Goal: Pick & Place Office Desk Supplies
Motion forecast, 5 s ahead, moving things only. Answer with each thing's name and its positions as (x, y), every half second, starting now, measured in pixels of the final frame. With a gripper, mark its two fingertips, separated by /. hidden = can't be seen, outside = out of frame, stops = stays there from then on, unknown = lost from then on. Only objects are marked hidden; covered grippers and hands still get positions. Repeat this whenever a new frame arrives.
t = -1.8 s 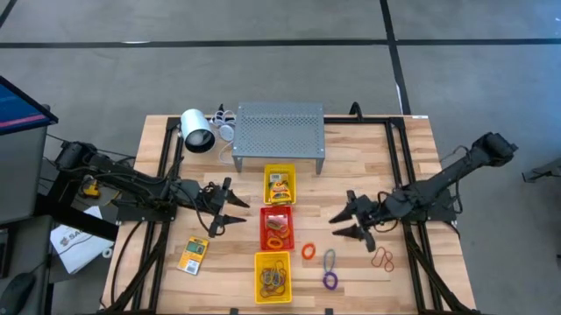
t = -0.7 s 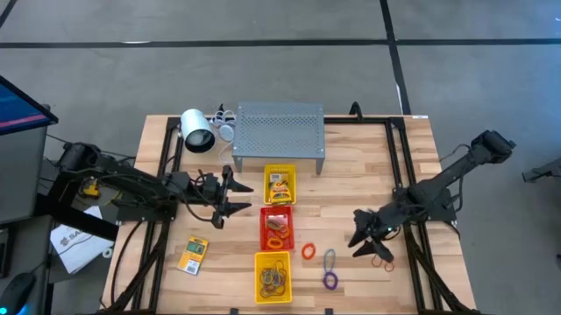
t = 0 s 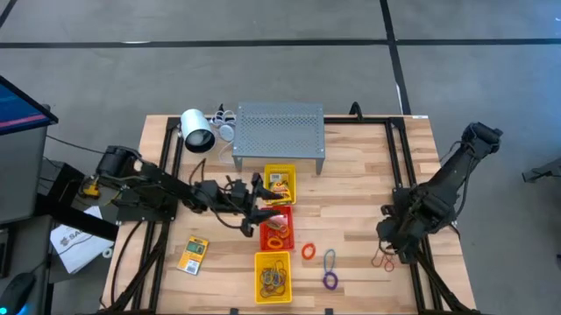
thin red rubber band: (383, 259) (383, 259) hidden hidden hidden hidden (380, 260) (375, 260) (370, 261) stops
robot's left gripper: (283, 199)/(281, 212) (292, 204)/(290, 217) (292, 204)/(290, 217) (292, 208)/(289, 222) stops
robot's right gripper: (386, 248)/(383, 238) (386, 251)/(382, 241) (382, 260)/(378, 251) (385, 265)/(381, 255) (386, 265)/(381, 255) (385, 264)/(382, 257) (383, 260)/(383, 260) (380, 258)/(380, 258) (375, 256)/(375, 256) (366, 251)/(366, 251) (374, 263)/(372, 259)

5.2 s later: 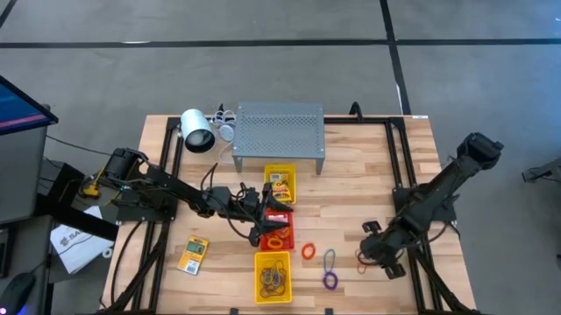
thin red rubber band: (366, 261) (366, 261) (366, 261) (365, 261) (364, 262) (359, 260) (353, 247) (339, 232) (322, 223) (299, 229) (290, 230)
robot's left gripper: (293, 212)/(290, 225) (293, 213)/(290, 226) (293, 213)/(290, 226) (293, 213)/(290, 226) (293, 213)/(290, 226) (293, 213)/(290, 226) (293, 214)/(290, 227) (292, 218)/(289, 230) (297, 218)/(294, 231) (299, 221)/(296, 235) (297, 229)/(293, 243)
robot's right gripper: (374, 265)/(369, 256) (371, 266)/(365, 252) (369, 265)/(365, 252) (367, 259)/(366, 257) (368, 260)/(368, 260) (362, 257)/(362, 257) (359, 249)/(359, 249) (343, 237)/(343, 237) (324, 223)/(324, 223) (296, 232)/(296, 232) (290, 229)/(290, 229)

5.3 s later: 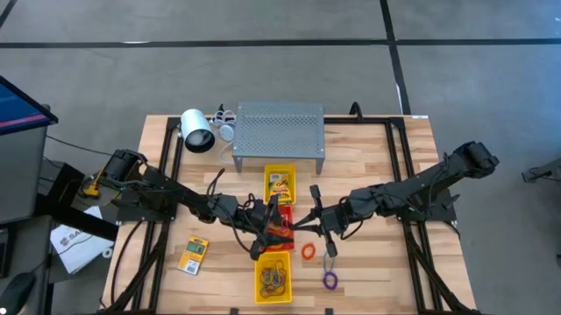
thin red rubber band: (288, 229) (288, 229) (288, 231) (283, 236) (268, 241) (265, 258) (268, 266) (271, 272) (275, 277) stops
robot's left gripper: (297, 230)/(294, 241) (296, 235)/(295, 236) (295, 236)/(295, 236) (290, 237)/(290, 237) (267, 232)/(267, 232) (268, 249)/(268, 249) (264, 257)/(264, 257) (270, 264)/(269, 264) (274, 275)/(274, 275) (277, 282)/(277, 283) (276, 278)/(273, 281)
robot's right gripper: (290, 229)/(290, 229) (290, 229)/(290, 229) (290, 231)/(290, 228) (296, 238)/(289, 217) (311, 221)/(308, 201) (291, 236)/(290, 217) (278, 239)/(278, 220) (287, 236)/(291, 216) (295, 239)/(301, 218) (301, 251)/(305, 230) (301, 252)/(305, 231)

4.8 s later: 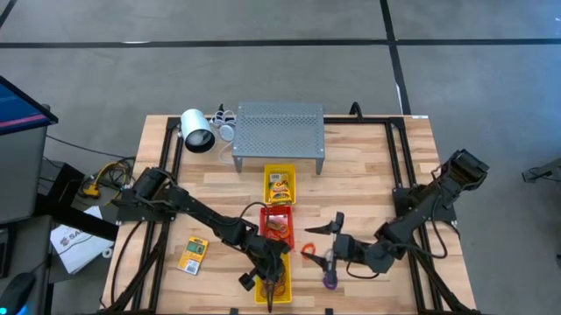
robot's left gripper: (277, 281)/(276, 282) (282, 269)/(274, 277) (271, 257)/(261, 268) (256, 227)/(249, 237) (243, 205)/(238, 216) (248, 200)/(244, 211) (252, 199)/(249, 209) stops
robot's right gripper: (301, 252)/(305, 230) (299, 249)/(304, 228) (290, 233)/(296, 213) (287, 241)/(289, 219) (313, 241)/(313, 218) (353, 228)/(346, 208) (332, 233)/(328, 217) (314, 242)/(312, 226) (307, 249)/(305, 233) stops

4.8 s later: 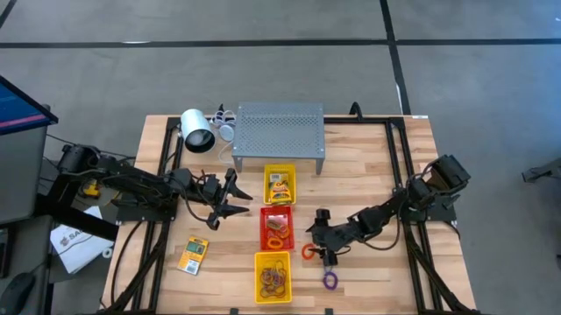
orange hair tie: (309, 251) (309, 251) (309, 251) (307, 254) (307, 255) (310, 252) (311, 239) (295, 211) (281, 207) (275, 208) (268, 209)
robot's right gripper: (308, 249)/(306, 232) (308, 249)/(306, 232) (308, 251)/(305, 234) (305, 254)/(301, 237) (307, 252)/(305, 244) (309, 247)/(309, 246) (309, 233)/(309, 233) (293, 206)/(293, 206) (284, 202)/(284, 201) (267, 204)/(267, 204) (267, 203)/(267, 202)

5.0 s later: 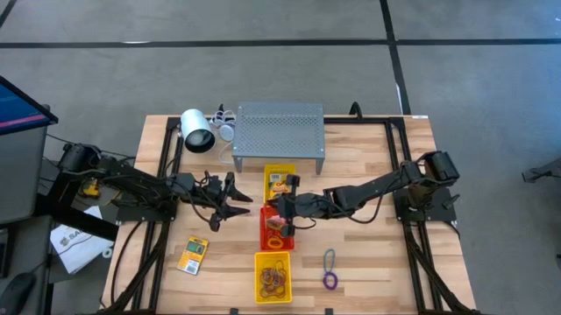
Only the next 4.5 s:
orange hair tie: (268, 209) (267, 200) (265, 194) stops
robot's left gripper: (253, 201)/(250, 211) (253, 199)/(251, 206) (262, 194)/(261, 203) (263, 191)/(263, 201) (263, 192)/(263, 201) (263, 191)/(263, 200) (264, 190)/(263, 199) (263, 193)/(263, 196) stops
robot's right gripper: (267, 203)/(267, 202) (266, 193)/(266, 193) (262, 187)/(262, 186) (267, 188)/(267, 187) (271, 187)/(271, 186) (266, 185)/(267, 184) (264, 184)/(265, 183) (264, 185)/(264, 185) (263, 186)/(264, 185) (261, 193)/(263, 182)

